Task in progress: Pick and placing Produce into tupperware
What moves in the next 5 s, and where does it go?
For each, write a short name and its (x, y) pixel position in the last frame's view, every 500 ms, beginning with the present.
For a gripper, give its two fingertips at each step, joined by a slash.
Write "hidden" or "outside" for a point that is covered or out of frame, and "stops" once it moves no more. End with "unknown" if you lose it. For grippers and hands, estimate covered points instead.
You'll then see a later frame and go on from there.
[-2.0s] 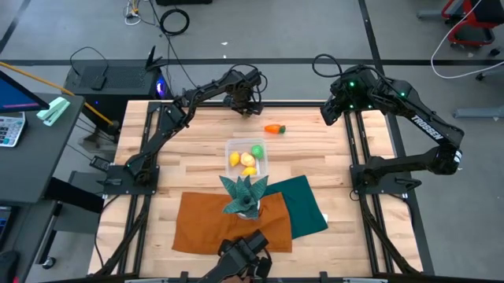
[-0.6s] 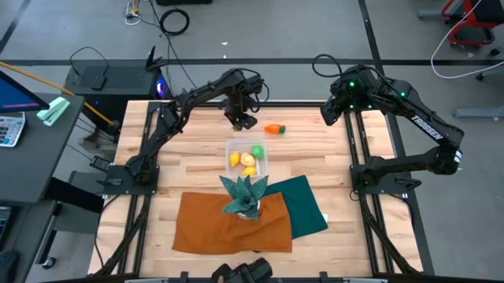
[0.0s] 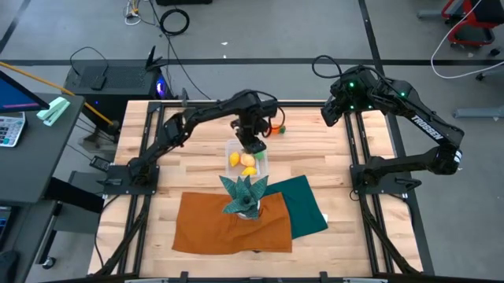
robot's left gripper: (246, 149)/(249, 153) (244, 147)/(247, 152) (246, 147)/(248, 152) (249, 147)/(252, 153) (249, 151)/(252, 156) (250, 149)/(253, 155) (250, 147)/(254, 156) (262, 126)/(267, 132) (295, 102)/(296, 105) (326, 104)/(326, 104) (304, 74)/(303, 75)
robot's right gripper: (321, 110)/(329, 104) (321, 110)/(329, 104) (321, 110)/(329, 104) (321, 110)/(329, 104) (321, 110)/(329, 104) (321, 110)/(329, 104) (323, 112)/(330, 105) (325, 115)/(333, 108) (326, 114)/(334, 108) (332, 108)/(340, 102) (332, 108)/(340, 102)

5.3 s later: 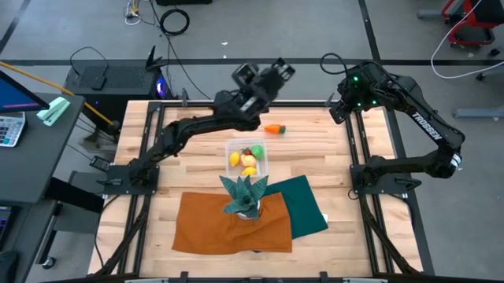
robot's left gripper: (274, 68)/(274, 69) (269, 83)/(269, 83) (286, 102)/(286, 102) (228, 111)/(227, 111) (220, 119)/(220, 119) (220, 121)/(220, 122) stops
robot's right gripper: (333, 109)/(341, 103) (334, 111)/(342, 106) (332, 114)/(340, 108) (311, 114)/(318, 108) (283, 128)/(289, 122) (274, 130)/(278, 120) (278, 134)/(282, 122) (278, 137)/(282, 126) (279, 137)/(282, 129) (279, 135)/(281, 131) (278, 131)/(280, 127)

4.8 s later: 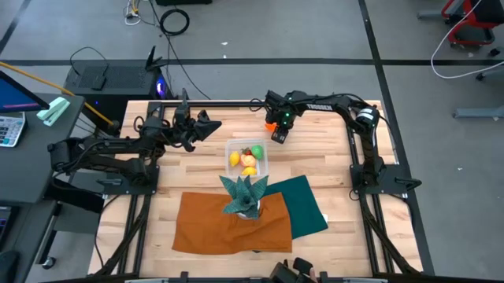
orange toy carrot: (274, 127) (268, 125) (256, 137) (246, 147) (243, 151) (242, 156) (241, 160) (241, 164) stops
robot's right gripper: (279, 134)/(281, 131) (275, 126)/(277, 123) (261, 149)/(262, 146) (251, 153)/(252, 150) (248, 157)/(248, 154) (247, 163)/(247, 160) (247, 165)/(247, 161) (247, 163)/(247, 156) (261, 137)/(262, 133) (287, 127)/(287, 127) (292, 133)/(292, 133)

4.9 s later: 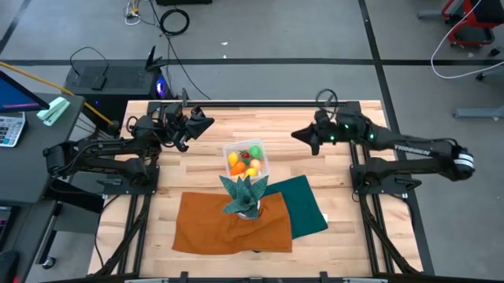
robot's left gripper: (213, 119)/(213, 120) (213, 119)/(213, 120) (213, 119)/(213, 119) (215, 120)/(215, 120) (215, 120)/(215, 120) (216, 120)/(216, 121) (216, 121)/(216, 121) (217, 120)/(216, 121) (217, 120)/(216, 121) (216, 120)/(216, 121) (188, 105)/(188, 106)
robot's right gripper: (291, 133)/(291, 133) (300, 133)/(300, 133) (317, 133)/(317, 133) (327, 135)/(327, 135) (324, 135)/(324, 135) (324, 151)/(324, 151) (319, 167)/(319, 167) (314, 169)/(314, 169) (315, 175)/(315, 175) stops

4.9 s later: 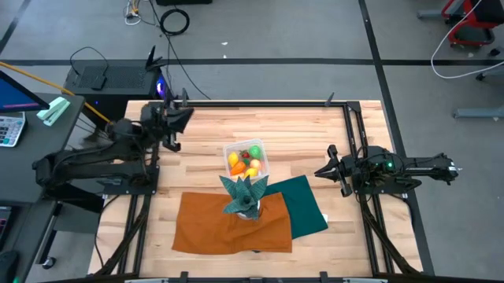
robot's left gripper: (193, 110)/(193, 110) (172, 112)/(173, 112) (178, 131)/(178, 131) (165, 132)/(165, 133) (166, 136)/(166, 136) (189, 153)/(189, 153) (192, 155)/(192, 156) (196, 161)/(196, 162) stops

